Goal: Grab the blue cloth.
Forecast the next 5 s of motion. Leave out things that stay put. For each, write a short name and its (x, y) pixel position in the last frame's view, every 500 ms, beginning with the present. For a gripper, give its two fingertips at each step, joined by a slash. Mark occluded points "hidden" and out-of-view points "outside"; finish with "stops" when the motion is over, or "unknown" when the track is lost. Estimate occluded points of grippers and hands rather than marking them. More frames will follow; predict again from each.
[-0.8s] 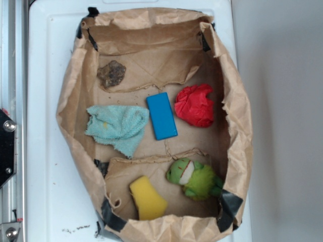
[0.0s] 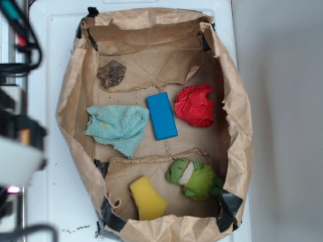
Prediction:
robot's right gripper: (41, 109)/(34, 186) (109, 85)/(108, 147) (131, 89)/(132, 145) (98, 88)/(99, 139) (98, 86)/(99, 138) (100, 86)/(102, 138) (149, 85)/(158, 133) (140, 91)/(145, 135) (121, 99)/(122, 145) (108, 106)/(107, 152) (110, 112)/(111, 158)

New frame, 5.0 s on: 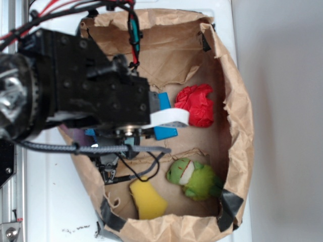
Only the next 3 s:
light blue cloth: (118, 127) (118, 127) hidden hidden hidden hidden (126, 132)
robot's right gripper: (110, 112)/(111, 158) (115, 116)/(117, 160) (122, 120)/(123, 162) (123, 127)/(124, 158) (121, 132)/(122, 148) (128, 126)/(129, 139) (136, 119)/(139, 133)

